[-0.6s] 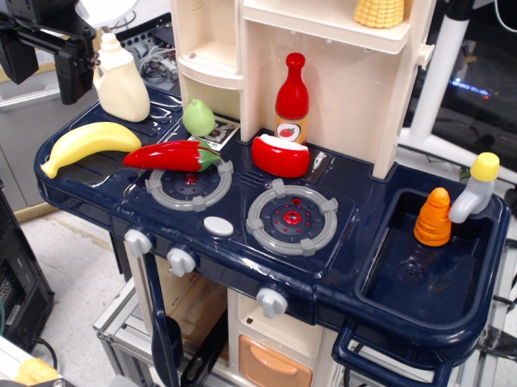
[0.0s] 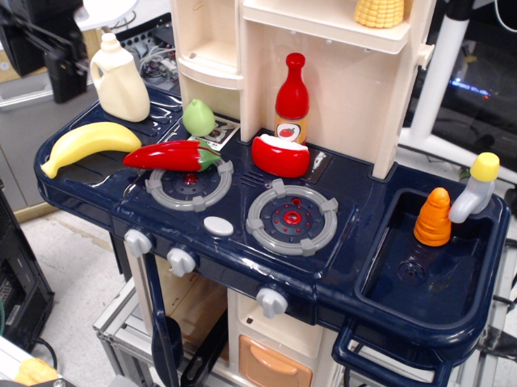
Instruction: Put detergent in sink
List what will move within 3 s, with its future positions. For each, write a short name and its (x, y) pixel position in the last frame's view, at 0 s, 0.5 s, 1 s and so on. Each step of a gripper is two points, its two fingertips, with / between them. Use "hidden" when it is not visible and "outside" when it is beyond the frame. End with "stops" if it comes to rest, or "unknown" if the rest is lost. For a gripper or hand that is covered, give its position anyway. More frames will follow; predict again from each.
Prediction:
cream detergent jug: (121, 81) (121, 81) (121, 81) (121, 81) (136, 83) (148, 76) (155, 63)
black robot gripper: (69, 98)/(27, 72) (84, 89)/(62, 60) (98, 79)/(96, 48) (115, 79)/(128, 44) (125, 97)/(136, 71) (137, 97)/(146, 76) (152, 87)/(160, 69)

